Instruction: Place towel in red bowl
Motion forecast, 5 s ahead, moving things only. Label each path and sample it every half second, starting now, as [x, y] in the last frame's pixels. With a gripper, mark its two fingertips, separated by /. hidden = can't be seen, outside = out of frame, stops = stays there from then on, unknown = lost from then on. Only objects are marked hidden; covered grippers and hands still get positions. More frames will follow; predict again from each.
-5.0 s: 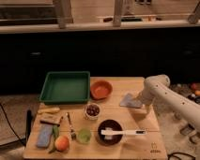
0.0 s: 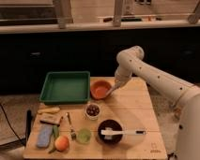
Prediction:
blue-gray towel: [113, 88] [112, 89] [111, 89] [110, 89] [110, 89] [109, 89] [108, 90] [107, 90] [106, 90] [105, 90] [104, 90]
robot's right gripper: [117, 86]/[116, 85] [115, 86]/[114, 86] [114, 87]/[112, 86] [113, 87]/[111, 87] [112, 86]/[111, 86] [112, 86]/[111, 86] [111, 85]/[110, 85] [110, 85]/[109, 85] [109, 85]/[108, 85] stops

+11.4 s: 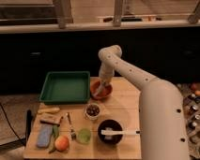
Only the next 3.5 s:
robot's right gripper: [102, 85]/[101, 85] [107, 85]/[95, 85] [111, 85]/[92, 84] [111, 84]/[93, 84] stops

